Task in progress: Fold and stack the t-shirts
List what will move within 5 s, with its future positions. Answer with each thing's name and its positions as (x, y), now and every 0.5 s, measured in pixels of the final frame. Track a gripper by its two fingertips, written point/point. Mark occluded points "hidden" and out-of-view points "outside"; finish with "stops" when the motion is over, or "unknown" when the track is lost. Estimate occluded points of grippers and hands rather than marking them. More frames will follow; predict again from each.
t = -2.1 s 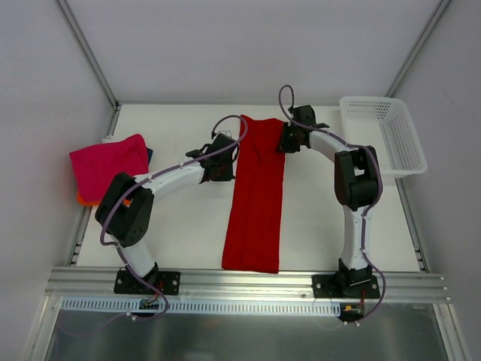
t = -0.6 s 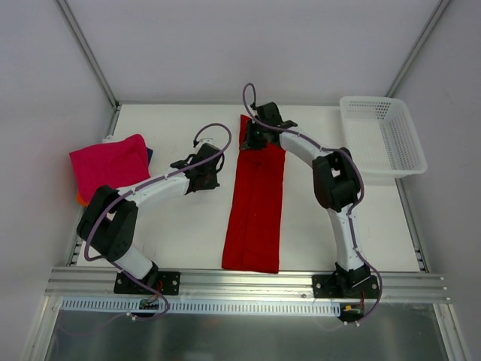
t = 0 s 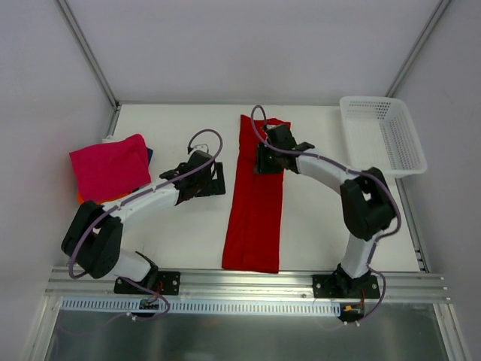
robot's left gripper: (199, 191)/(222, 189) (203, 219)/(226, 219) (206, 242)/(229, 242) (214, 249)/(234, 248) (221, 256)/(237, 252) (223, 261)/(239, 257) (223, 263)/(240, 258) (224, 262)/(238, 257) (229, 261)/(242, 257) (236, 261)/(248, 257) (238, 263)/(249, 259)
robot's right gripper: (253, 171)/(261, 171) (271, 224)/(288, 220) (269, 253)/(286, 250) (279, 265)/(295, 266) (276, 263)/(291, 264) (268, 266)/(284, 266) (263, 269)/(279, 269) (265, 269)/(279, 269) (263, 270)/(279, 269) (272, 265)/(290, 262) (268, 266)/(288, 262)

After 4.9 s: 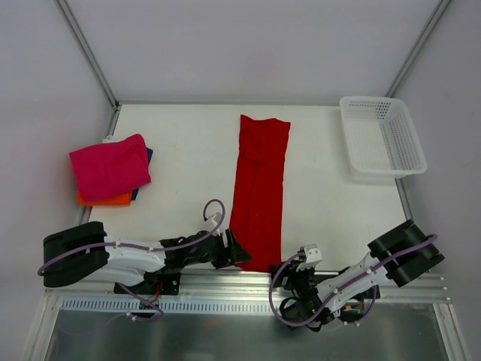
robot's left gripper: (238, 262)/(249, 259) (227, 264)/(239, 262) (216, 261)/(230, 260) (206, 248)/(221, 247) (215, 237)/(215, 237) (219, 243)/(219, 243) (221, 246)/(221, 246) (223, 220)/(224, 220) (229, 146)/(249, 161) (238, 177)/(243, 168) (220, 218)/(237, 219)
robot's right gripper: (271, 266)/(291, 262) (252, 260)/(272, 257) (273, 250)/(292, 246) (250, 250)/(269, 248) (259, 246)/(259, 246) (256, 260)/(256, 260) (251, 270)/(251, 270) (284, 224)/(286, 223) (243, 179)/(262, 162) (257, 181)/(275, 177) (283, 224)/(303, 225)

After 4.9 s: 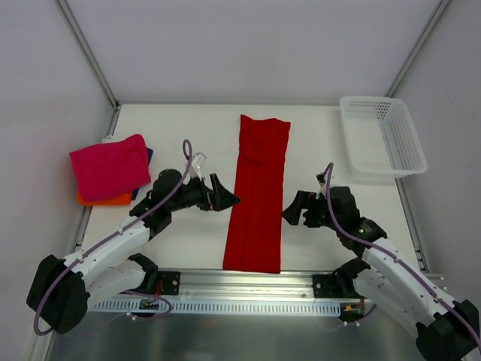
red t-shirt: (258, 196) (258, 196) (258, 196) (258, 196) (258, 196) (258, 196) (259, 194) (260, 188) (260, 180) (260, 175) (260, 171)
robot's left gripper: (226, 197)/(240, 198) (218, 253)/(238, 255) (221, 267)/(240, 266) (223, 268)/(243, 266) (225, 268)/(242, 266) (231, 268)/(232, 268) (235, 266)/(235, 266) (233, 246)/(233, 246) (235, 232)/(235, 232) (234, 217)/(235, 217) (239, 197)/(239, 197)
robot's right gripper: (281, 213)/(301, 213) (277, 247)/(295, 250) (265, 260)/(285, 264) (266, 264)/(286, 269) (264, 265)/(280, 269) (266, 267)/(273, 269) (271, 269)/(273, 269) (272, 253)/(275, 253) (272, 239)/(274, 239) (274, 221)/(276, 222) (276, 204)/(277, 204)

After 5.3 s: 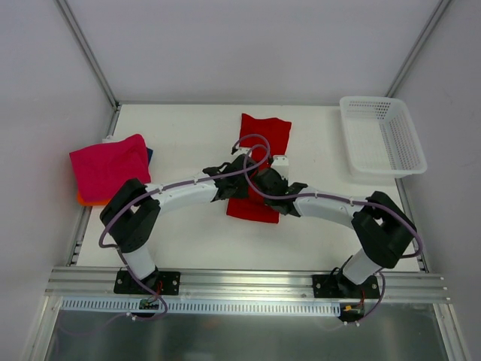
robot's left gripper: (243, 192)/(243, 192) (242, 185)/(242, 185) (244, 176)/(244, 176) (234, 147)/(258, 149) (238, 172)/(238, 172) (243, 193)/(243, 193) (243, 197)/(243, 197) (244, 197)/(244, 197) (241, 200)/(241, 200) (249, 169)/(249, 169) (245, 170)/(245, 170)
robot's right gripper: (271, 195)/(272, 195) (277, 185)/(278, 186) (276, 174)/(278, 174) (270, 151)/(287, 151) (280, 170)/(280, 170) (267, 184)/(267, 184) (259, 184)/(259, 184) (252, 165)/(252, 165) (261, 146)/(261, 146) (282, 131)/(282, 131) (277, 173)/(277, 173)

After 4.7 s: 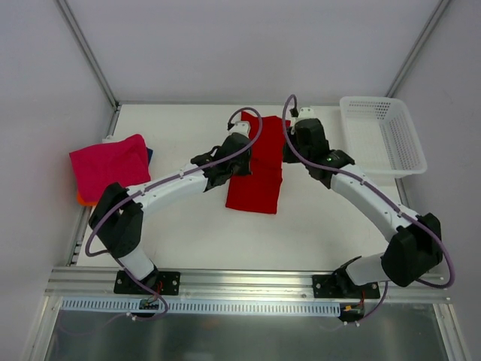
robot's left gripper: (248, 165)/(248, 165) (242, 170)/(242, 170) (236, 164)/(236, 164) (242, 157)/(242, 157) (240, 167)/(240, 167) (239, 155)/(239, 155) (239, 166)/(239, 166) (239, 171)/(239, 171) (241, 168)/(241, 168) (235, 165)/(235, 165) (233, 163)/(233, 163)
robot's right gripper: (282, 149)/(282, 149) (275, 175)/(275, 175) (271, 174)/(271, 174) (275, 171)/(275, 171) stops

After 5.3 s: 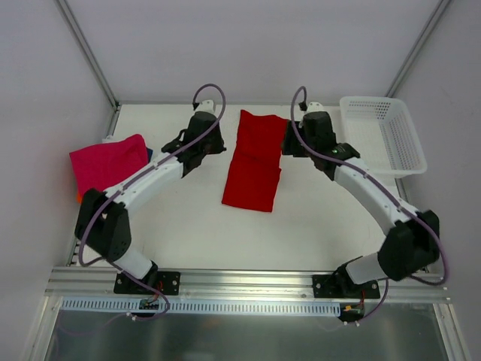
red t-shirt: (256, 162) (256, 162) (256, 162) (256, 162) (256, 162) (256, 162) (256, 162) (256, 163) (257, 168) stops
robot's left gripper: (223, 142)/(223, 142) (211, 200)/(233, 199) (218, 198)/(238, 197) (217, 203)/(236, 201) (222, 200)/(240, 199) (222, 200)/(241, 199) (223, 200)/(242, 199) (229, 203)/(234, 203) (231, 206)/(231, 206) (230, 225)/(230, 225) (241, 193)/(241, 193)
robot's right gripper: (281, 145)/(294, 146) (269, 204)/(287, 209) (262, 200)/(270, 209) (263, 202)/(271, 211) (269, 203)/(284, 210) (263, 202)/(277, 209) (258, 201)/(271, 208) (257, 204)/(264, 208) (261, 215)/(261, 215) (268, 231)/(268, 231) (266, 200)/(267, 200)

